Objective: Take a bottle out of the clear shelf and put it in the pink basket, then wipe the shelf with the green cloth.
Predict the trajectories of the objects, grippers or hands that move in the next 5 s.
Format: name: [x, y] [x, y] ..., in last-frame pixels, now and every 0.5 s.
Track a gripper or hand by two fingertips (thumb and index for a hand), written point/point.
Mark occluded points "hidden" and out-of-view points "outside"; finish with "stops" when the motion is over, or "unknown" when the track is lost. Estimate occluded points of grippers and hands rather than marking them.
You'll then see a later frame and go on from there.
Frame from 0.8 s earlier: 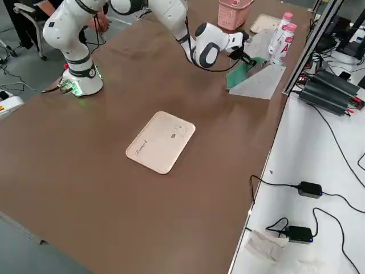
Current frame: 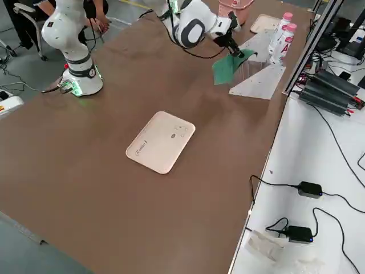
green cloth: [229, 65] [215, 66] [201, 70] [185, 87] [170, 104] [158, 117] [153, 127] [148, 137] [144, 143] [141, 148] [140, 149]
human hand on the right: [101, 29]/[103, 33] [100, 30]/[102, 35] [99, 32]/[101, 37] [98, 34]/[100, 39] [97, 36]/[99, 41] [97, 37]/[98, 42] outside outside outside [98, 15]/[103, 18] outside
robot's right gripper: [242, 56]/[242, 56] [226, 64]/[226, 64] [211, 61]/[211, 60] [197, 70]/[197, 69] [175, 84]/[175, 83] [164, 95]/[163, 95] [157, 108]/[157, 107] [148, 124]/[148, 123] [139, 140]/[139, 139] [138, 151]/[136, 145] [139, 161]/[134, 141]

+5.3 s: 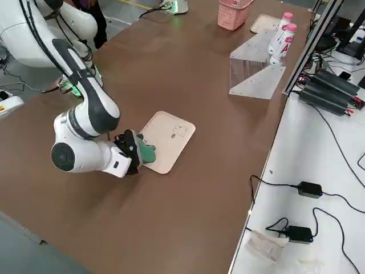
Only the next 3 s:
robot's right gripper: [140, 164]/[135, 143] [174, 153]/[167, 132] [210, 112]/[212, 93] [210, 72]/[216, 56] [192, 58]/[202, 44] [187, 59]/[199, 46] [188, 60]/[199, 47]

